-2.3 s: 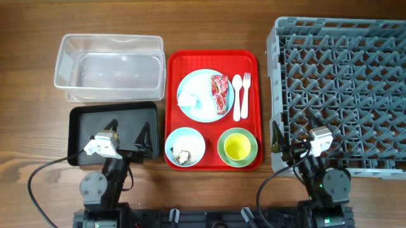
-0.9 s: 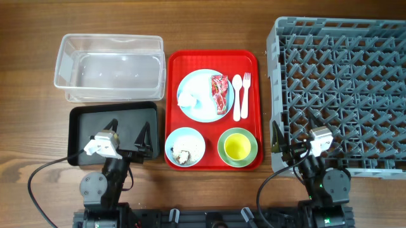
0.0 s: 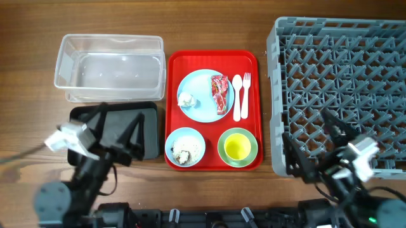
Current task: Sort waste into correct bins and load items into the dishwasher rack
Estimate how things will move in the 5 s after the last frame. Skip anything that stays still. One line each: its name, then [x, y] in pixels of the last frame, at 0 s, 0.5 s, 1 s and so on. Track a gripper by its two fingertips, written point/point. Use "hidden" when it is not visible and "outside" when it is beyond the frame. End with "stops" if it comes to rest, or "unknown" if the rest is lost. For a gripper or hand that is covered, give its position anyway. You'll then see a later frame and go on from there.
yellow cup: [237, 146] [237, 146] [237, 146] [237, 146] [239, 145] [236, 126] [220, 89] [215, 83] [231, 86] [280, 104] [314, 125]
robot's left gripper: [106, 101]/[140, 110] [110, 79]/[142, 75] [154, 97]/[180, 91] [208, 128]/[233, 136] [226, 136]/[232, 138] [226, 138]/[226, 138] [199, 84]/[199, 84] [208, 89]/[208, 89] [207, 90]/[208, 84] [189, 90]/[206, 81] [187, 92]/[205, 83]
robot's right gripper: [285, 132]/[322, 111] [280, 103]/[316, 88] [275, 103]/[309, 89] [276, 100]/[309, 89] [276, 99]/[308, 90] [276, 100]/[308, 90] [259, 99]/[281, 89] [224, 103]/[232, 85] [221, 100]/[228, 88] [296, 126]/[317, 126] [301, 130]/[326, 138]

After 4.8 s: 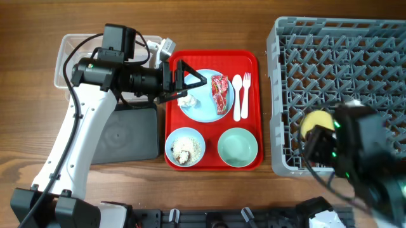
yellow cup: [317, 125] [310, 125] [304, 126] [300, 133] [298, 137] stops
light blue bowl: [185, 147] [185, 147] [185, 147] [185, 147] [185, 147] [185, 147] [185, 147] [181, 145] [164, 135] [147, 125] [138, 117]
rice with brown food scrap: [186, 150] [186, 150] [186, 150] [186, 150] [186, 150] [186, 150] [186, 150] [182, 148] [163, 138] [144, 127] [132, 125]
robot's left gripper: [188, 91]/[205, 82] [187, 94]/[204, 84] [187, 95]/[204, 84] [187, 95]/[204, 84] [175, 101]/[195, 93] [193, 130]/[209, 129] [198, 140]/[210, 139] [202, 142]/[203, 142] [201, 139]/[201, 139] [161, 107]/[161, 107] [141, 111]/[141, 111]
robot's right gripper: [309, 135]/[332, 142] [295, 125]/[319, 132] [294, 128]/[315, 134] [288, 123]/[319, 132] [282, 95]/[312, 96] [279, 101]/[307, 98] [277, 102]/[303, 100] stops

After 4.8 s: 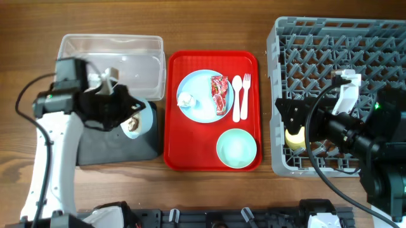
light blue bowl: [136, 118] [140, 115] [142, 113] [150, 116] [167, 127] [185, 138] [191, 140] stops
rice with brown food scrap: [133, 121] [132, 131] stops
robot's left gripper: [144, 106]/[145, 106] [138, 109]/[138, 109] [137, 105]/[137, 105] [136, 105]/[136, 105] [167, 116]/[167, 116] [201, 138]/[202, 138] [197, 114]/[219, 116] [177, 97]/[198, 97] [185, 98]/[195, 98] [187, 94]/[187, 94] [132, 60]/[149, 55]

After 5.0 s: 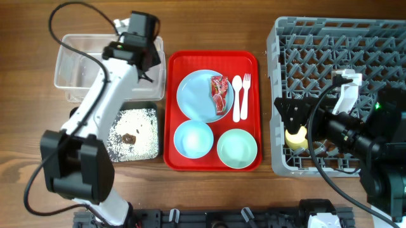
red wrapper: [219, 94] [219, 94] [219, 94] [218, 92] hidden hidden hidden hidden [129, 70] stops
robot's left gripper: [132, 60]/[149, 55] [194, 77]/[220, 78] [209, 99]/[227, 102] [215, 100]/[215, 100] [153, 61]/[153, 61] [114, 72]/[145, 62] [134, 73]/[173, 70] [131, 79]/[170, 76] [108, 66]/[149, 63] [87, 99]/[124, 94] [95, 122]/[128, 117]
robot's right gripper: [276, 101]/[302, 100] [276, 101]/[302, 100] [276, 101]/[302, 100] [276, 101]/[302, 100] [276, 101]/[302, 100] [275, 101]/[302, 100] [275, 101]/[302, 100] [274, 99]/[301, 99] [268, 90]/[293, 95] [259, 86]/[282, 97] [255, 75]/[277, 85]

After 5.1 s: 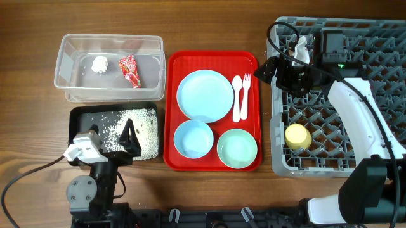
robot's right gripper: [255, 73]/[276, 84] [255, 73]/[276, 83] [255, 73]/[276, 83] [255, 73]/[276, 83] [255, 73]/[276, 83] [255, 73]/[276, 83] [255, 73]/[276, 83] [256, 70]/[276, 84] [253, 70]/[279, 73] [262, 106]/[294, 100] [232, 133]/[254, 129]

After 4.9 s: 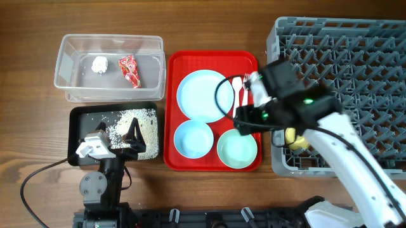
green bowl: [237, 148] [235, 149] [244, 134] [254, 118] [311, 94] hidden [361, 79] [372, 71] [340, 75] [328, 88] [325, 91]
robot's right gripper: [234, 126]/[255, 122] [234, 143]/[255, 142] [247, 144]/[251, 144] [261, 132]/[261, 132] [348, 98]/[348, 98] [381, 94]/[381, 94] [372, 86]/[372, 86] [381, 73]/[381, 73] [333, 71]/[350, 68] [327, 51]/[358, 52] [217, 95]/[245, 86]

